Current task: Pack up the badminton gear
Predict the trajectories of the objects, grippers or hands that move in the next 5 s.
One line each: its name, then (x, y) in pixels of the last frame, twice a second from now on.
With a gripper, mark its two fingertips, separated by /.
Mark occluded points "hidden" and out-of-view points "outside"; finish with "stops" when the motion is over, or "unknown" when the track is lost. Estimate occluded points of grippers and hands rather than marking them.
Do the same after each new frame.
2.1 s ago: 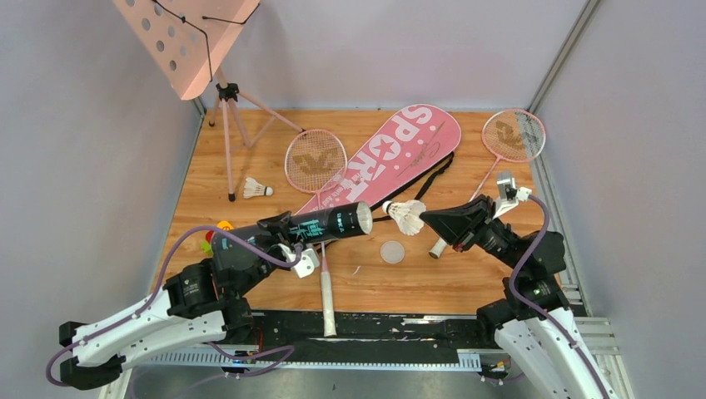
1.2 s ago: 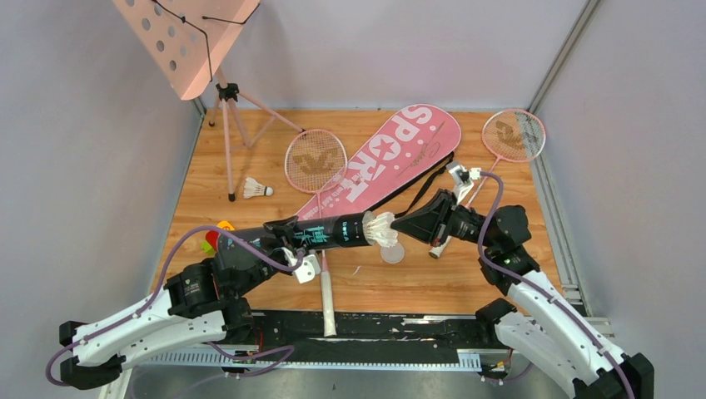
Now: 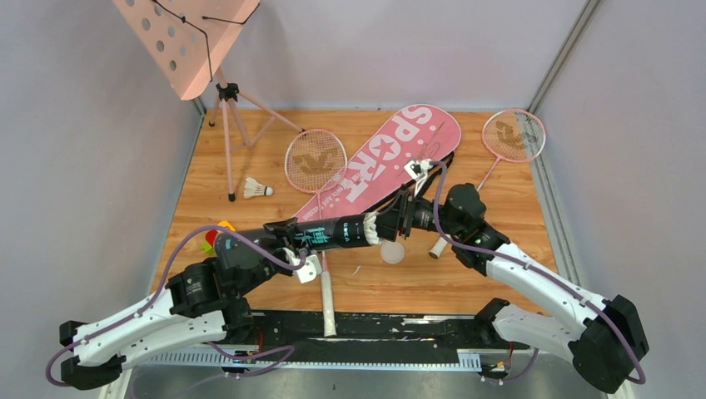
black shuttlecock tube: (299, 235) (299, 235) (299, 235) (299, 236) (299, 236) (298, 236) (301, 229) (308, 214) (320, 216) (332, 217) (326, 221)
white feather shuttlecock: (362, 229) hidden hidden hidden hidden hidden hidden (348, 190) (339, 165) (331, 161) (317, 165)
robot's left gripper: (298, 221)/(307, 245) (296, 221)/(305, 245) (298, 221)/(307, 245) (299, 221)/(308, 246) (295, 222)/(303, 246) (296, 222)/(304, 246) (297, 219)/(306, 243) (290, 207)/(307, 229) (321, 205)/(339, 228) (343, 209)/(356, 234) (335, 213)/(347, 237)
robot's right gripper: (359, 226)/(362, 220) (343, 230)/(348, 224) (350, 231)/(358, 222) (361, 224)/(365, 220) (355, 222)/(357, 221) (351, 220)/(356, 218) (362, 221)/(373, 215) (372, 225)/(382, 215) (368, 258)/(371, 224) (320, 268)/(326, 233) (306, 264)/(312, 239)

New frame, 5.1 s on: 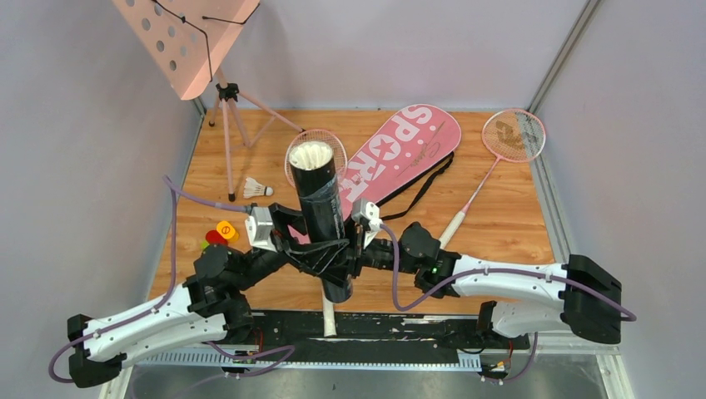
black shuttlecock tube: (324, 222) (343, 205) (385, 197) (413, 197) (422, 199) (430, 200) (429, 202) (421, 204) (415, 205) (411, 208) (402, 212)
white feather shuttlecock: (313, 165) (336, 138) (391, 125) (425, 129) (438, 133) (450, 136) (449, 138) (435, 140) (424, 142) (415, 145) (402, 149)
robot's left gripper: (335, 213)/(346, 238) (287, 206)/(303, 236) (271, 209)/(296, 225) (259, 183)/(290, 189) (247, 182)/(268, 182) (242, 184)/(260, 181) (241, 188)/(259, 185) (259, 179)/(260, 178) (267, 185)/(267, 185) (263, 198)/(263, 198) (251, 200)/(263, 195)
robot's right gripper: (307, 265)/(314, 240) (321, 247)/(333, 228) (352, 238)/(366, 219) (377, 237)/(392, 218) (384, 238)/(399, 219) (388, 239)/(403, 219) (388, 241)/(403, 221) (384, 244)/(399, 224) (381, 243)/(397, 223) (380, 245)/(396, 227) (377, 249)/(393, 231)

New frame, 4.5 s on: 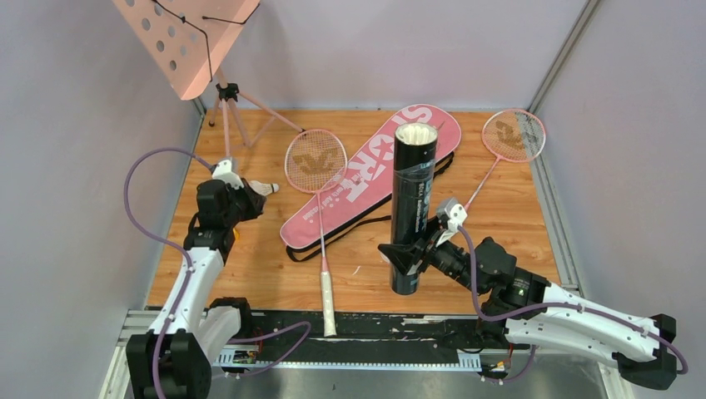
black shuttlecock tube: (410, 208) (402, 212) (397, 215) (394, 216) (381, 221) (368, 227) (363, 235) (366, 235) (369, 230) stops
white feather shuttlecock: (415, 145) (401, 149) (394, 152) (390, 153) (363, 169) (331, 195) hidden hidden hidden hidden hidden
white feather shuttlecock: (263, 188) (263, 189) (263, 190) (264, 190) (264, 190) (264, 199) (263, 216) (274, 217) (274, 214) (283, 213) (291, 215)
robot's left gripper: (262, 198)/(263, 198) (251, 199)/(263, 195) (247, 184)/(261, 178) (258, 186)/(264, 184) (263, 179)/(263, 179) (263, 198)/(263, 198) (260, 217)/(260, 217) (270, 222)/(270, 222) (270, 219)/(270, 219) (277, 217)/(277, 217) (288, 217)/(288, 217)
robot's right gripper: (380, 245)/(396, 228) (377, 249)/(393, 231) (371, 253)/(386, 235) (371, 253)/(387, 235) (373, 252)/(390, 233) (366, 254)/(380, 231) (380, 240)/(389, 216) (385, 237)/(392, 215) (389, 235)/(398, 213) (391, 235)/(403, 212) (385, 236)/(397, 214)

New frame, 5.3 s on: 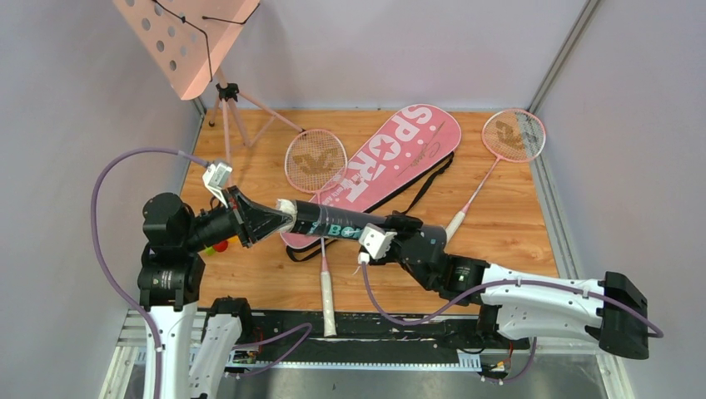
black shuttlecock tube: (367, 226) (360, 228) (354, 228) (355, 231) (361, 233) (365, 235) (363, 237) (361, 238) (363, 236) (383, 222) (415, 200)
white feather shuttlecock: (296, 216) (293, 219) hidden hidden (301, 228) (308, 228) (306, 232) (304, 233) (308, 228) (343, 203) (400, 164)
robot's left gripper: (291, 216)/(291, 216) (292, 217)/(292, 217) (294, 218)/(294, 218) (285, 215)/(292, 221) (274, 208)/(283, 215) (277, 206)/(291, 217) (281, 206)/(294, 217) (284, 208)/(296, 219) (277, 203)/(294, 219) (267, 197)/(289, 204) (296, 214)/(311, 216)
robot's right gripper: (381, 236)/(392, 213) (373, 235)/(384, 212) (369, 234)/(379, 211) (368, 234)/(379, 212) (376, 241)/(387, 219) (378, 242)/(391, 219) (376, 246)/(387, 222) (373, 246)/(384, 223) (373, 247)/(385, 223) (386, 237)/(404, 215) (401, 227)/(423, 207)

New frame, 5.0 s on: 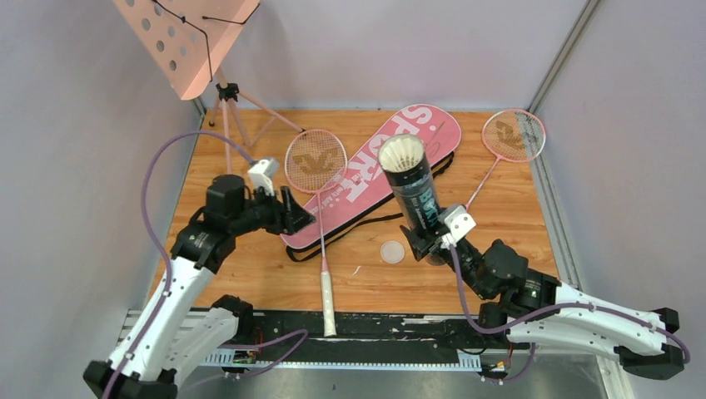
black shuttlecock tube: (417, 198) (456, 193) (477, 189) (488, 188) (471, 196) (436, 208) (402, 228) (367, 248) (362, 258) stops
white feather shuttlecock: (404, 161) (466, 142) (500, 131) (519, 126) (489, 139) (430, 160) (375, 199) (320, 239) (313, 262) (314, 268) (307, 260)
round translucent tube lid: (393, 251) (393, 251) (393, 251) (393, 251) (383, 247) (367, 239) (334, 240) (301, 240) (295, 253) (296, 260) (297, 259)
robot's left gripper: (300, 215)/(315, 218) (363, 222)/(377, 227) (378, 232)/(389, 236) (381, 246)/(387, 248) (385, 246)/(385, 246) (356, 235)/(356, 235) (292, 197)/(292, 197) (283, 223)/(283, 223) (296, 245)/(296, 245) stops
robot's right gripper: (402, 226)/(425, 207) (423, 223)/(447, 207) (430, 222)/(453, 207) (436, 221)/(459, 208) (438, 221)/(461, 208) (414, 239)/(435, 220) (392, 260)/(407, 235) (383, 265)/(393, 240) (375, 262)/(384, 237) stops

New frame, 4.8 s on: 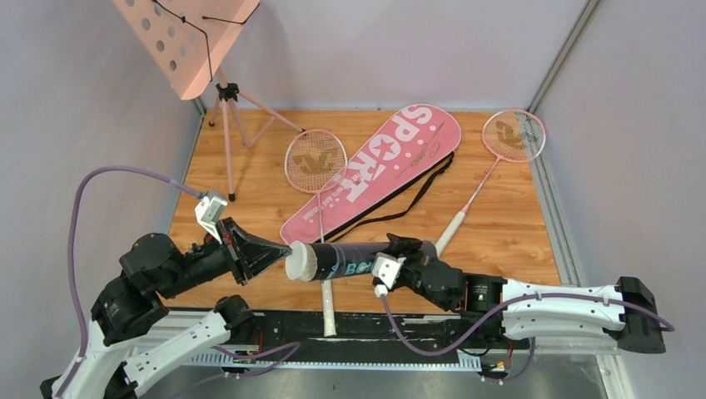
round translucent tube lid: (296, 260) (299, 257) (298, 253) (297, 249) (295, 246) (296, 244) (296, 240) (297, 240) (295, 243) (295, 248) (296, 256)
robot's left gripper: (291, 248)/(291, 248) (296, 246)/(296, 246) (297, 243)/(297, 243) (296, 240)/(296, 240) (290, 237)/(290, 237) (291, 234)/(291, 234) (292, 231)/(292, 231) (285, 230)/(298, 233) (285, 233)/(300, 239) (281, 235)/(296, 241) (284, 237)/(298, 249)

